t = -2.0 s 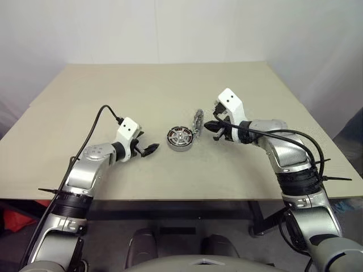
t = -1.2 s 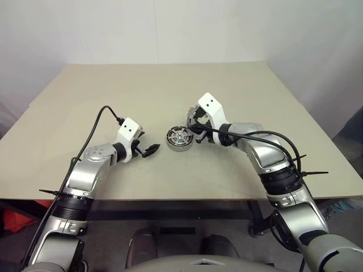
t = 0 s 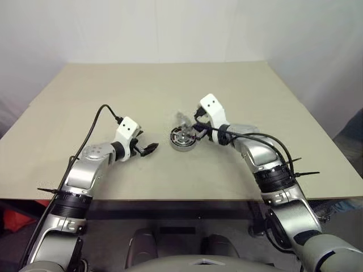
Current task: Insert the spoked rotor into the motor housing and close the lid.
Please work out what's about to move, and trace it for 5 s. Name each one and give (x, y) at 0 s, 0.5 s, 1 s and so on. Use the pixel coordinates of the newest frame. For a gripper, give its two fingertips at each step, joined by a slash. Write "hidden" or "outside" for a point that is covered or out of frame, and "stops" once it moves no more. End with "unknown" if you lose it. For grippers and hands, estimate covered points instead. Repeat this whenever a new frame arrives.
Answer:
gray hinged lid: (185, 122) (182, 126) (181, 127) (181, 128) (181, 133) (181, 133) (180, 132) (180, 134) (181, 135) stops
left gripper: (159, 143)/(143, 131) (157, 143)/(141, 131) (156, 142)/(140, 130) (157, 141)/(141, 129) (153, 142)/(137, 130) (154, 145)/(138, 133) (154, 148)/(140, 136) (154, 151)/(140, 139) (151, 154)/(137, 142) (149, 157)/(134, 146) (149, 157)/(135, 146)
right gripper: (192, 126)/(194, 124) (197, 120)/(199, 118) (204, 101)/(206, 98) (175, 120)/(178, 118) (176, 131)/(179, 128) (172, 132)/(179, 125) (167, 133)/(180, 121) (167, 134)/(181, 121) (169, 135)/(182, 123) (171, 136)/(182, 125) (172, 138)/(182, 126)

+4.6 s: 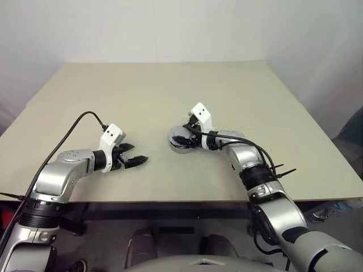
gray hinged lid: (181, 137) (181, 137) (182, 138) (183, 139) (183, 142) (183, 141) (183, 140) (184, 141) (185, 142) stops
right gripper: (172, 137)/(183, 126) (172, 138)/(182, 126) (173, 140)/(182, 127) (174, 141)/(183, 128) (175, 146)/(183, 132) (174, 144)/(184, 131) (174, 142)/(184, 129) (174, 142)/(184, 130) (176, 143)/(185, 130) stops

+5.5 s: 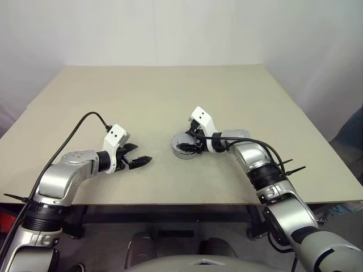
left gripper: (152, 158)/(138, 147) (152, 158)/(138, 147) (152, 158)/(138, 147) (162, 146)/(151, 139) (178, 138)/(172, 139) (182, 142)/(177, 145) (181, 145)/(177, 147) (182, 144)/(177, 148) (185, 149)/(179, 151) (183, 149)/(178, 152) (182, 149)/(177, 151)
right gripper: (176, 146)/(185, 132) (177, 147)/(185, 132) (178, 148)/(186, 133) (179, 148)/(187, 133) (179, 148)/(187, 133) (179, 148)/(188, 134) (182, 148)/(191, 132) (187, 141)/(196, 129) (199, 126)/(206, 130) (201, 137)/(211, 144) (187, 140)/(197, 148)

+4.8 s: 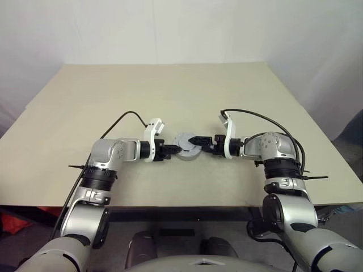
gray round motor housing: (187, 147) (186, 146) (184, 144) (182, 131) (178, 119) (173, 116) (173, 112) (174, 110) (174, 110) (174, 111) (150, 111)
gray hinged lid: (187, 144) (186, 143) (184, 141) (182, 128) (178, 116) (172, 113) (172, 110) (173, 108) (174, 107) (174, 109) (150, 108)
left gripper: (182, 149)/(177, 151) (181, 148)/(176, 150) (179, 147)/(175, 150) (175, 141)/(171, 143) (160, 126)/(156, 130) (144, 107)/(144, 118) (155, 103)/(157, 119) (165, 103)/(166, 119) (172, 103)/(170, 117) (173, 104)/(171, 119) (148, 104)/(148, 118)
right gripper: (188, 140)/(199, 148) (185, 141)/(195, 149) (181, 141)/(192, 150) (181, 126)/(189, 137) (179, 112)/(185, 125) (174, 109)/(181, 123) (174, 106)/(181, 120) (174, 104)/(181, 118) (174, 104)/(181, 117) (174, 105)/(182, 119) (181, 103)/(190, 116)

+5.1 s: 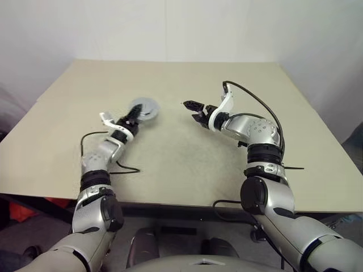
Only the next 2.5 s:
gray round motor housing: (143, 110) (112, 124) (101, 126) (93, 130) (104, 125) (102, 124)
gray hinged lid: (143, 108) (112, 122) (101, 123) (92, 127) (103, 122) (102, 121)
left gripper: (142, 104)/(142, 117) (109, 117)/(112, 129) (93, 119)/(98, 131) (60, 126)/(67, 138) (60, 74)/(47, 88) (145, 113)/(130, 107)
right gripper: (183, 103)/(192, 115) (183, 104)/(192, 116) (182, 106)/(191, 119) (180, 111)/(189, 123) (195, 110)/(207, 112) (219, 120)/(233, 112)

